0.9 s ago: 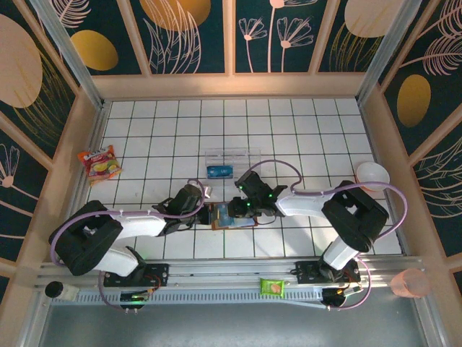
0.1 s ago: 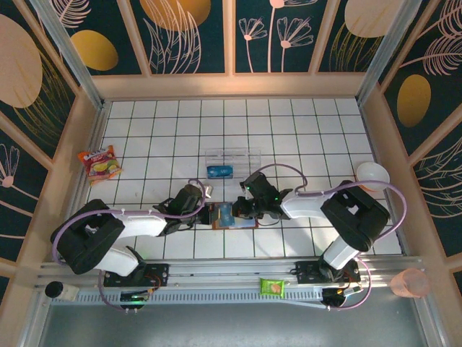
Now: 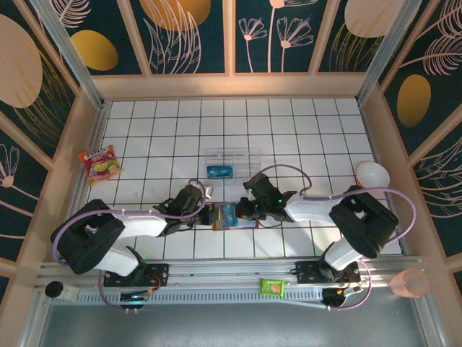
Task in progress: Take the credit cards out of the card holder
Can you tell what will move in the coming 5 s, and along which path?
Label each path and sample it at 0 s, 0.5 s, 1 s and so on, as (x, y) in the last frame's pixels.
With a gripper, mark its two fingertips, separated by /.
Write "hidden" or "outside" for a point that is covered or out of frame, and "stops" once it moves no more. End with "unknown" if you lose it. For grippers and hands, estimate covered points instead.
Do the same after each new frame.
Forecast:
blue credit card: (230, 215) (233, 214) (237, 214) (236, 203) (225, 181) (217, 168) stops
robot's left gripper: (219, 211)/(219, 211) (219, 211)/(219, 211) (219, 211)/(219, 211) (219, 211)/(219, 211) (214, 205)/(222, 205) (191, 204)/(208, 200) (182, 207)/(201, 201) (181, 207)/(201, 201) (181, 208)/(201, 202) (181, 207)/(201, 201) (181, 203)/(201, 197)
robot's right gripper: (235, 210)/(235, 210) (238, 205)/(238, 205) (235, 206)/(236, 205) (234, 202)/(234, 202) (229, 171)/(229, 171) (215, 163)/(215, 163) (217, 169)/(217, 169) (220, 166)/(220, 166) (218, 168)/(218, 168) (215, 169)/(215, 162) (207, 151)/(211, 141)

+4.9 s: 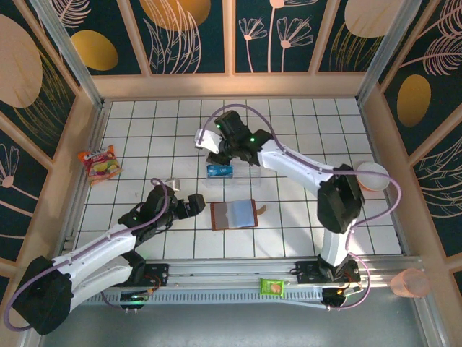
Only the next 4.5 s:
robot's left gripper: (181, 204)/(201, 198) (172, 179)/(194, 171) (144, 154)/(170, 144) (115, 155)/(141, 144) (118, 160)/(144, 152) stops
robot's right gripper: (208, 153)/(211, 143) (223, 150)/(233, 142) (252, 152)/(277, 149) (274, 149)/(300, 154) (289, 149)/(315, 157) (295, 149)/(324, 155) (335, 147)/(362, 158) (325, 154)/(349, 163) (319, 149)/(344, 155) (317, 152)/(342, 157)

